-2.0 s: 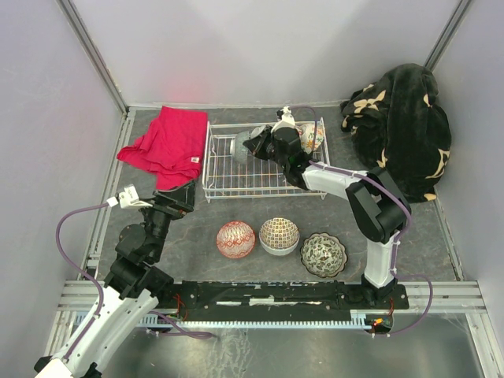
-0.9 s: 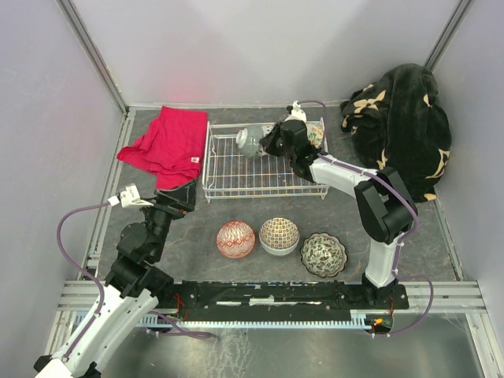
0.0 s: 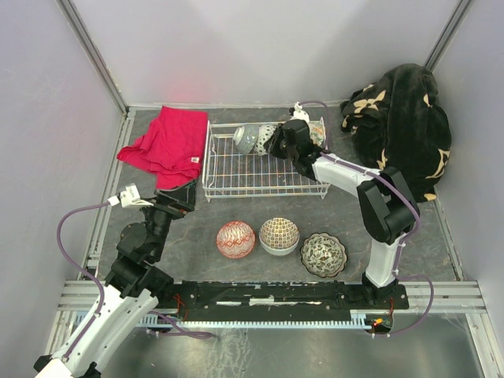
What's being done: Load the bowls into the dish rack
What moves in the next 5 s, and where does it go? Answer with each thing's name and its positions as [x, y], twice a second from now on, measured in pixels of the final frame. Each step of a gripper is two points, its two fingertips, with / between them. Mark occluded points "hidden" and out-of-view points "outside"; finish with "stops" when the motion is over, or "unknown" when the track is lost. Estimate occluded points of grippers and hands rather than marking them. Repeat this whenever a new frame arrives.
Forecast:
pink bowl with dark floral interior: [324, 254] [324, 254] [324, 254] [324, 254] [324, 254] [324, 254] [323, 251] [318, 243] [294, 217] [237, 171] [219, 138]
robot's right gripper: [267, 144]/[271, 145] [262, 139]/[278, 141] [258, 204]/[274, 193] [271, 226]/[282, 218] [294, 254]/[304, 246] [301, 258]/[311, 252] [305, 258]/[305, 258] [303, 249]/[303, 249] [288, 224]/[288, 224] [227, 169]/[227, 169] [219, 131]/[219, 131]

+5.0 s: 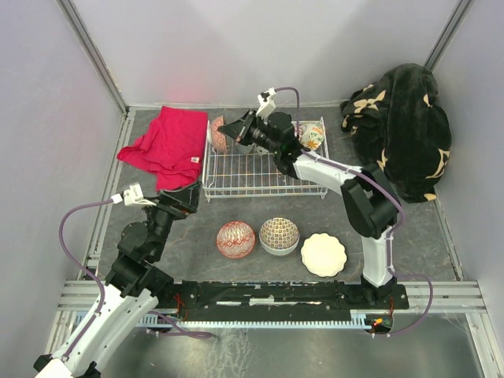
pink bowl with dark floral interior: [218, 135] [216, 131] [218, 132] [219, 141] [217, 147] [217, 147] [217, 146] [218, 144] [220, 142] [222, 141] [225, 140]
robot's right gripper: [220, 129]/[220, 129] [219, 125]/[219, 125] [221, 128]/[221, 128] [221, 137]/[221, 137] [221, 143]/[221, 143] [221, 143]/[221, 143] [222, 141]/[222, 141] [222, 139]/[222, 139] [226, 137]/[227, 137] [229, 142]/[230, 143] [231, 146]/[235, 148]

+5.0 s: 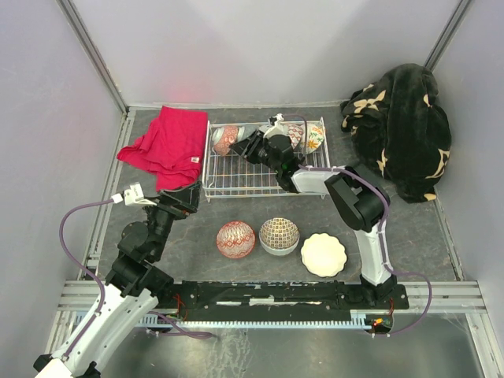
white scalloped bowl: [324, 255] [324, 255] [324, 255] [324, 255] [324, 255] [324, 255] [324, 255] [324, 255] [324, 255] [324, 252] [322, 244]
robot's left gripper: [182, 186]/[199, 181] [183, 186]/[199, 181] [186, 187]/[202, 182] [189, 187]/[207, 182] stops
robot's right gripper: [231, 146]/[236, 148] [242, 150]/[251, 152] [266, 178]/[284, 177] [286, 197]/[308, 194] [296, 210]/[317, 205] [304, 245]/[321, 239] [303, 261]/[318, 255] [301, 268]/[308, 264] [305, 264]/[308, 262] [310, 260]/[310, 260] [312, 244]/[312, 244]

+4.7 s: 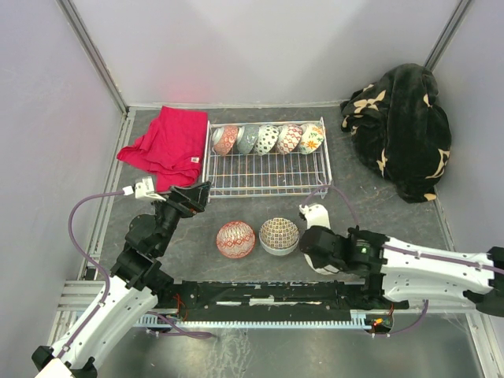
white scalloped bowl: [324, 251] [320, 236] [309, 205] [299, 173] [299, 162] [300, 164] [299, 165] [299, 165] [297, 165] [300, 165] [305, 164]
robot's right gripper: [311, 253]/[311, 253] [312, 235]/[312, 235] [306, 203]/[306, 203] [292, 163]/[292, 163] [295, 148]/[295, 148] [298, 152]/[298, 152] [299, 153]/[299, 153] [300, 154]/[300, 154] [299, 152]/[299, 152] [305, 151]/[305, 151] [315, 151]/[315, 151]

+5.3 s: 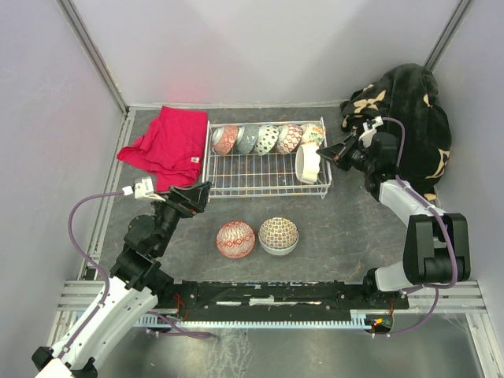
robot's left gripper: [192, 186]/[209, 182] [192, 186]/[209, 182] [192, 186]/[209, 182] [192, 186]/[209, 182] [192, 186]/[209, 182] [192, 186]/[209, 182] [193, 186]/[210, 182] [192, 186]/[209, 182] [189, 185]/[206, 181] [183, 185]/[200, 180] [180, 186]/[196, 181]
robot's right gripper: [319, 152]/[319, 152] [324, 154]/[324, 154] [329, 155]/[329, 155] [331, 159]/[331, 159] [331, 167]/[341, 176] [333, 170]/[343, 179] [306, 182]/[325, 184] [272, 224]/[288, 212] [261, 236]/[275, 220] [247, 267]/[257, 246] [235, 286]/[242, 261]

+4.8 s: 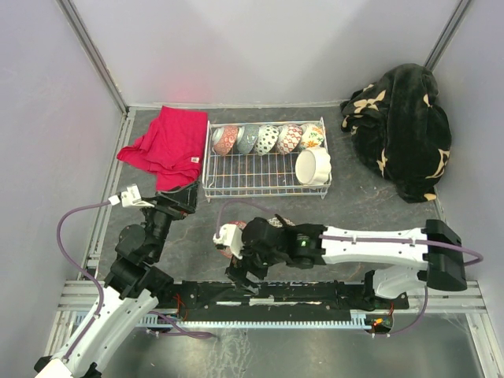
bowl with red zigzag interior: [235, 239] [235, 239] [235, 239] [235, 239] [235, 232] [235, 219] [265, 171] [272, 167] [275, 168] stops
robot's right gripper: [237, 287]/[243, 261] [233, 275]/[241, 253] [228, 265]/[235, 249] [228, 259]/[231, 251] [229, 252]/[229, 252] [226, 244]/[226, 244] [257, 182]/[257, 182] [272, 162]/[272, 162] stops

